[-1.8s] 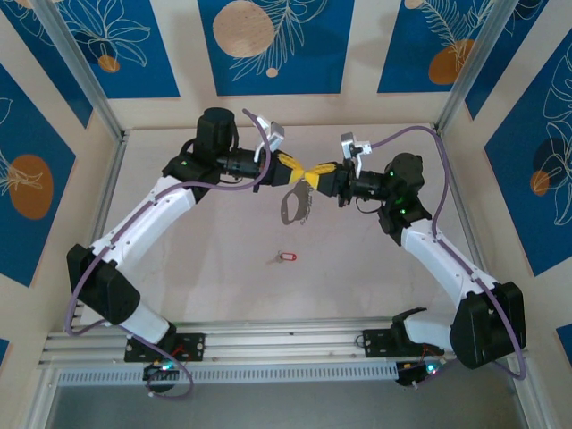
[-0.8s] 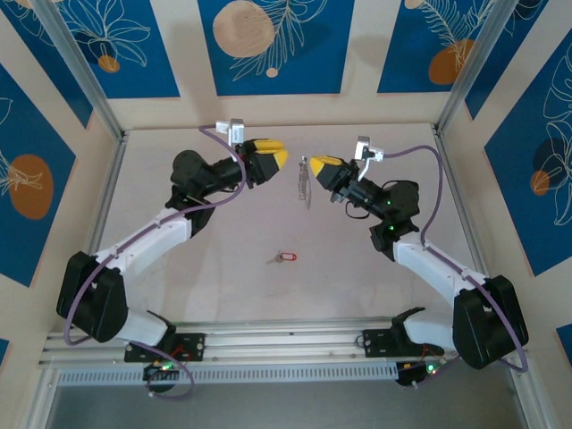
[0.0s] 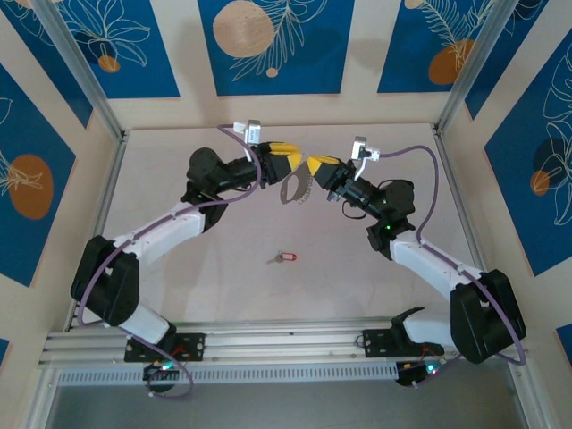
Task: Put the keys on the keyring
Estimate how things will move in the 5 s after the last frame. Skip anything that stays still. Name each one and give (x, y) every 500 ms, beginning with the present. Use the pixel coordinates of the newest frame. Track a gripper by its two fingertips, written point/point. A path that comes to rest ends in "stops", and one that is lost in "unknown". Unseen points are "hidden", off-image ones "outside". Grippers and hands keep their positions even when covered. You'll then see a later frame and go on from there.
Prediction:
metal keyring holder plate with rings: (297, 183) (300, 183) (304, 184) (309, 188) (298, 196) (298, 198) (299, 195) (306, 190) (307, 190) (299, 188) (299, 186)
robot's left gripper: (298, 149)/(301, 156) (302, 151)/(304, 155) (305, 155)/(305, 155) (310, 159)/(310, 159) (305, 169)/(305, 169) (305, 173)/(305, 173) (305, 170)/(305, 170) (286, 151)/(293, 161) (292, 148)/(295, 155) (296, 151)/(299, 159) (300, 157)/(302, 161)
robot's right gripper: (309, 158)/(310, 158) (310, 158)/(310, 158) (310, 158)/(310, 157) (331, 163)/(337, 156) (318, 177)/(321, 167) (307, 177)/(309, 170) (305, 173)/(305, 172) (313, 167)/(313, 167) (308, 166)/(308, 166) stops

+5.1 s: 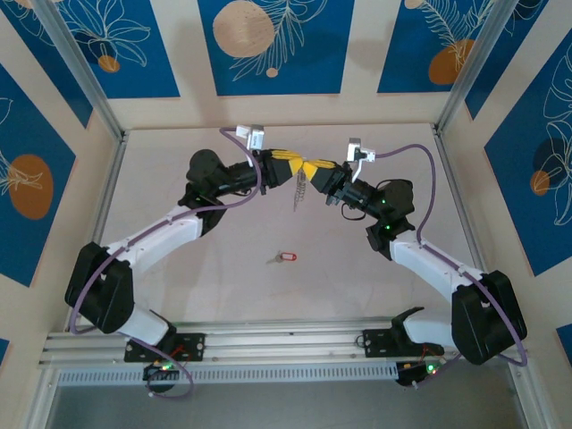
metal keyring holder plate with rings: (299, 186) (299, 193) (299, 200) (297, 205) (300, 196) (304, 187) (307, 189) (303, 192) stops
robot's left gripper: (301, 159)/(302, 161) (305, 161)/(305, 161) (301, 170)/(301, 170) (301, 177)/(301, 177) (302, 173)/(302, 174) (283, 155)/(293, 166) (286, 150)/(292, 159) (293, 154)/(298, 162) (296, 156)/(300, 163) (299, 159)/(301, 162) (303, 160)/(303, 160)
robot's right gripper: (305, 164)/(305, 163) (321, 162)/(324, 157) (321, 173)/(323, 164) (305, 181)/(306, 172) (302, 175)/(302, 174) (308, 169)/(308, 169) (311, 164)/(311, 164) (306, 167)/(306, 166) (302, 168)/(303, 167) (300, 167)/(301, 167) (304, 167)/(307, 161)

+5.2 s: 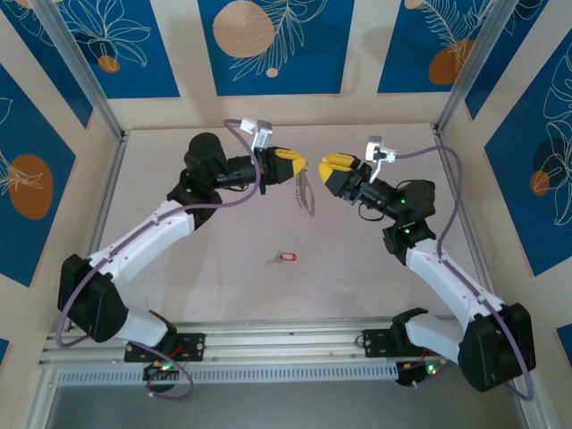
metal keyring holder plate with rings: (305, 191) (295, 202) (295, 198) (298, 198) (301, 196) (305, 193) (307, 194) (308, 199) (308, 202) (308, 195) (312, 181)
robot's left gripper: (305, 161)/(305, 161) (303, 169)/(303, 169) (303, 168)/(303, 168) (304, 168)/(304, 168) (302, 156)/(305, 170) (283, 150)/(288, 161) (291, 155)/(293, 162) (298, 159)/(298, 166) (302, 151)/(301, 159) (290, 143)/(290, 150) (287, 141)/(286, 149)
robot's right gripper: (320, 165)/(323, 158) (316, 177)/(318, 168) (303, 178)/(304, 170) (303, 174)/(304, 168) (305, 168)/(305, 168) (312, 169)/(312, 169) (317, 167)/(317, 167) (315, 173)/(315, 172) (310, 174)/(310, 173) (312, 168)/(312, 167) (326, 147)/(326, 147)

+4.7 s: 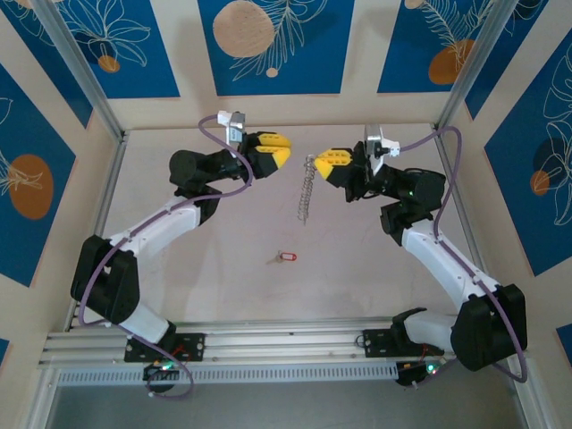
metal keyring holder plate with rings: (306, 190) (317, 175) (324, 165) (324, 166) (324, 166) (322, 167) (321, 167) (321, 170) (304, 180) (285, 200) (276, 220)
robot's left gripper: (289, 142)/(288, 150) (287, 141)/(286, 149) (291, 141)/(290, 149) (310, 131)/(309, 143) (322, 128)/(321, 139) (327, 129)/(326, 140) (328, 132)/(328, 137) (329, 135)/(329, 136) (313, 151)/(313, 151) (290, 173)/(291, 173) (279, 191)/(279, 191)
robot's right gripper: (317, 159)/(317, 159) (333, 139)/(333, 138) (337, 135)/(337, 135) (336, 136)/(336, 135) (335, 137)/(335, 137) (332, 138)/(332, 137) (331, 138)/(331, 137) (331, 137)/(331, 137) (348, 152)/(351, 144) (318, 189)/(326, 190) (294, 224)/(306, 226)

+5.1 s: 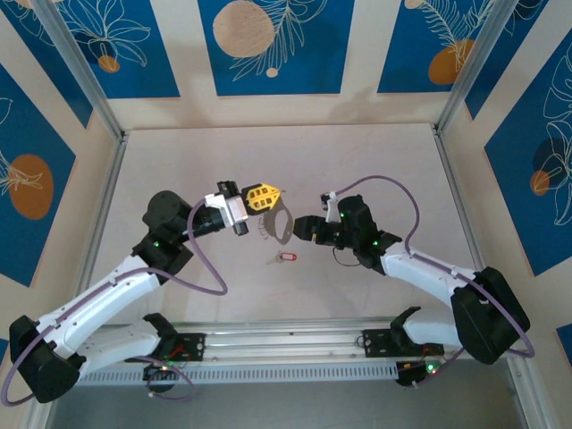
metal keyring holder plate with rings: (277, 221) (270, 223) (282, 217) (280, 216) (277, 215) (270, 220) (272, 221) (275, 220) (279, 218) (288, 214) (294, 217)
key with red tag: (283, 257) (283, 257) (283, 257) (283, 257) (283, 257) (283, 257) (290, 245) (299, 231) (307, 216) (318, 193) (317, 190)
robot's left gripper: (279, 192)/(279, 192) (277, 194)/(277, 195) (274, 194)/(274, 195) (271, 194)/(271, 194) (271, 195)/(271, 195) (271, 195)/(271, 195) (271, 194)/(271, 195) (271, 194)/(271, 195) (273, 194)/(273, 194) (287, 188)/(287, 188) (299, 193)/(299, 193)
robot's right gripper: (293, 225)/(305, 227) (289, 238)/(303, 238) (285, 246)/(297, 245) (276, 248)/(285, 247) (277, 250)/(282, 250) (278, 250)/(281, 250) (278, 251)/(282, 250) (280, 251)/(280, 251) (297, 212)/(298, 212) (327, 181)/(328, 181) (323, 176)/(324, 176)

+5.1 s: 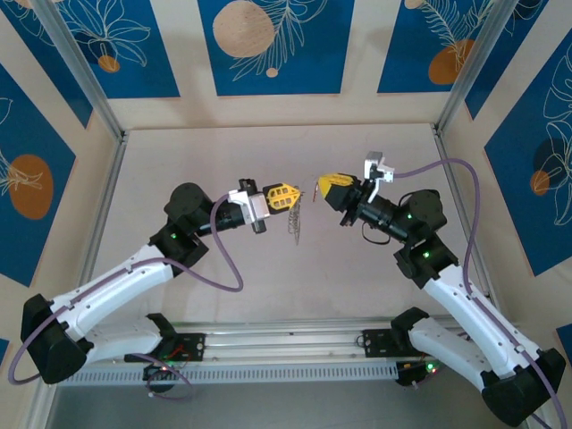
key with red tag: (316, 190) (311, 197) (309, 196) stops
robot's right gripper: (320, 179)/(321, 178) (314, 188)/(315, 187) (313, 187)/(314, 186) (309, 185)/(309, 184) (310, 184)/(310, 183) (312, 186)/(312, 186) (309, 185)/(309, 184) (311, 190)/(311, 189) (309, 189)/(309, 188) (308, 185)/(309, 185) (312, 181)/(312, 181)

